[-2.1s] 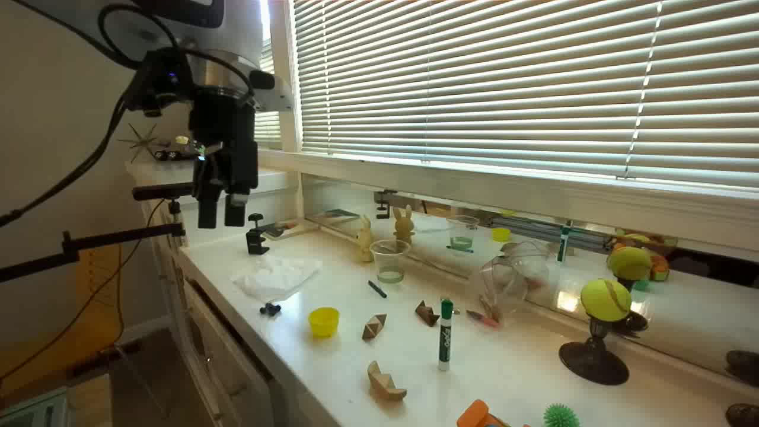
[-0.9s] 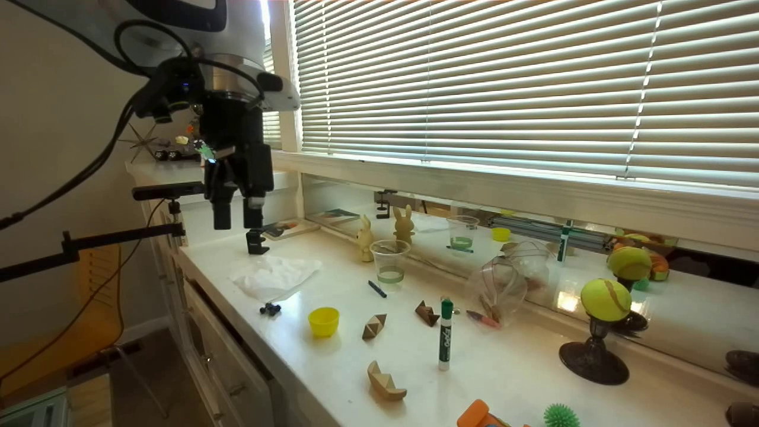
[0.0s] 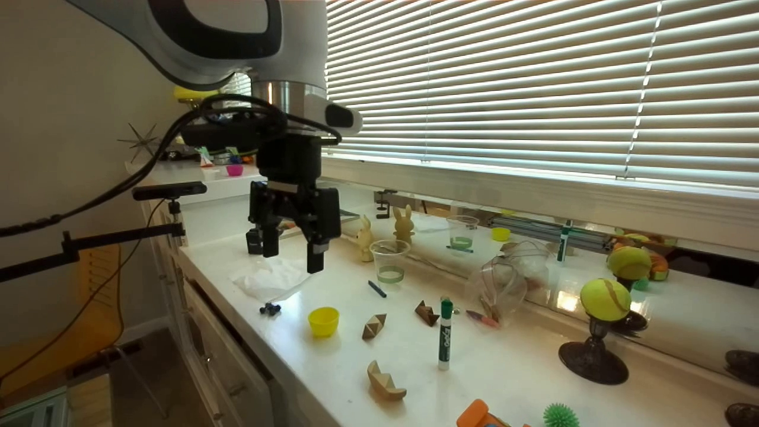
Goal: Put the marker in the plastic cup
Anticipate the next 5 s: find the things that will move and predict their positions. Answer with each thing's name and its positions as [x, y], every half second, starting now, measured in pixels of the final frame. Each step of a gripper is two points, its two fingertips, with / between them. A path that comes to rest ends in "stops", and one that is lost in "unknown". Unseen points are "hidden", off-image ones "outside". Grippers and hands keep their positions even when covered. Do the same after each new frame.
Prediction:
gripper: [314, 271]/[273, 257] [325, 263]/[281, 254] [370, 272]/[320, 265] [413, 303]/[359, 288] [450, 281]/[395, 269] [448, 290]/[395, 277] [462, 292]/[410, 280] [465, 306]/[414, 293] [466, 311]/[416, 297] [470, 316]/[421, 301] [462, 320]/[432, 310]

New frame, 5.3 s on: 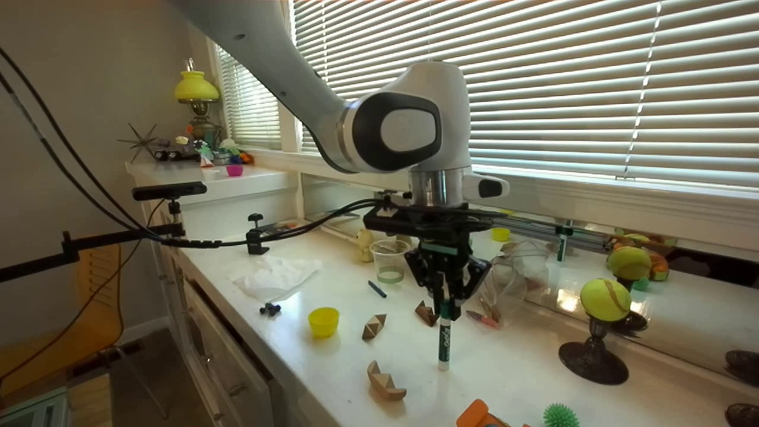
green dry-erase marker: [445, 334] [448, 326] [430, 204] [411, 195] [392, 205] [380, 218] [381, 233] [384, 241] [384, 245] [389, 254] [393, 260]
gripper: [456, 319]/[440, 314] [455, 312]/[445, 309] [438, 186]/[429, 186] [393, 153]/[385, 151] [383, 182]/[375, 181] [384, 206]/[377, 204] [386, 221]/[378, 220] [388, 228]/[380, 227] [388, 230]/[381, 229] [396, 230]/[372, 227] [402, 227]/[367, 222]

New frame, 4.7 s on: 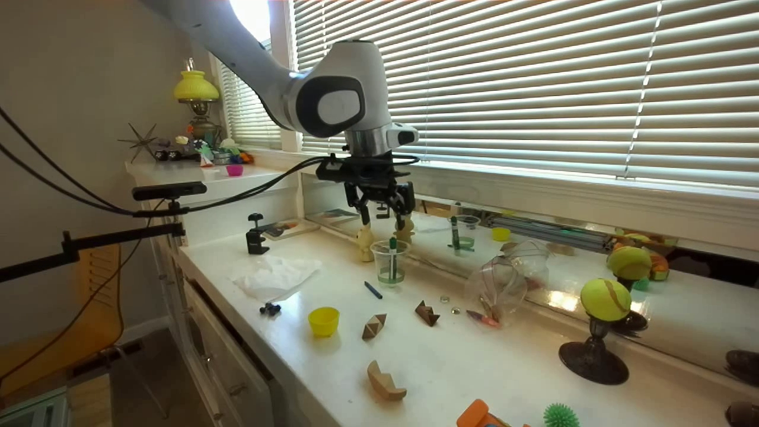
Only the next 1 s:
gripper: [400, 229]/[368, 224] [404, 228]/[369, 224] [381, 216]/[345, 211]

